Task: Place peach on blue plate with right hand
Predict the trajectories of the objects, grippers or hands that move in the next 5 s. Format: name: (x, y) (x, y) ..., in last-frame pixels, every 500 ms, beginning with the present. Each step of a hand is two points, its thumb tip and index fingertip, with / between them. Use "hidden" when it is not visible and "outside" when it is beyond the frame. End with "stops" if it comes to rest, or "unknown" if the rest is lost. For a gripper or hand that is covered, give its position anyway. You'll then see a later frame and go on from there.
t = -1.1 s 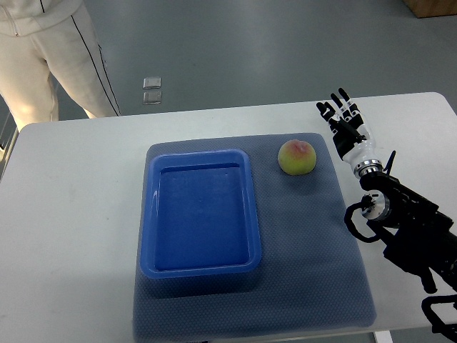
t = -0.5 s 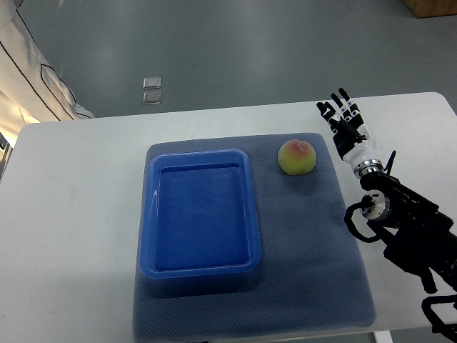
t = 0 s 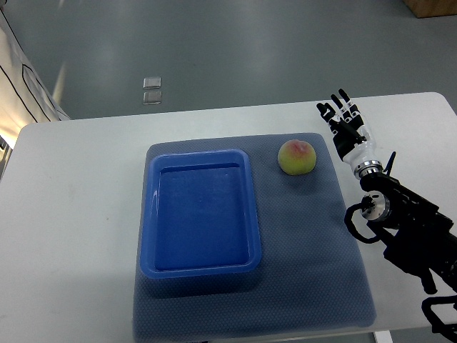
yellow-red peach: (297, 157) (297, 157) (297, 157) (297, 157) (297, 157) (297, 157) (297, 157) (297, 157) (294, 157) (275, 152) (231, 143)
robot hand: (332, 121)/(318, 105) (331, 121)/(317, 104) (325, 119)/(312, 95) (317, 117)/(305, 81) (308, 114)/(298, 66) (315, 153)/(281, 120) (316, 168)/(274, 141) (312, 174)/(272, 148) (308, 173)/(271, 150) (287, 168)/(252, 148) (246, 160)/(207, 139)

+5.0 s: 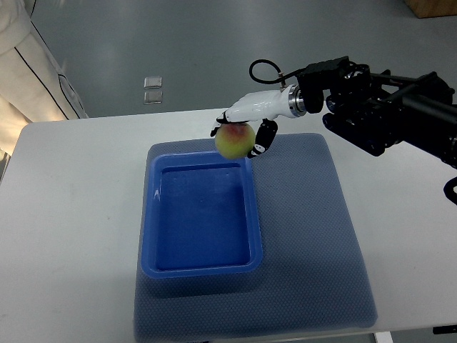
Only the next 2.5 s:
yellow-red peach: (235, 140) (194, 182) (197, 190) (201, 198) (203, 204) (203, 204)
robot hand: (249, 156)/(211, 136) (211, 192)/(168, 173) (213, 186)/(172, 157) (215, 180)/(175, 141) (229, 160)/(203, 115) (268, 111)/(278, 69)

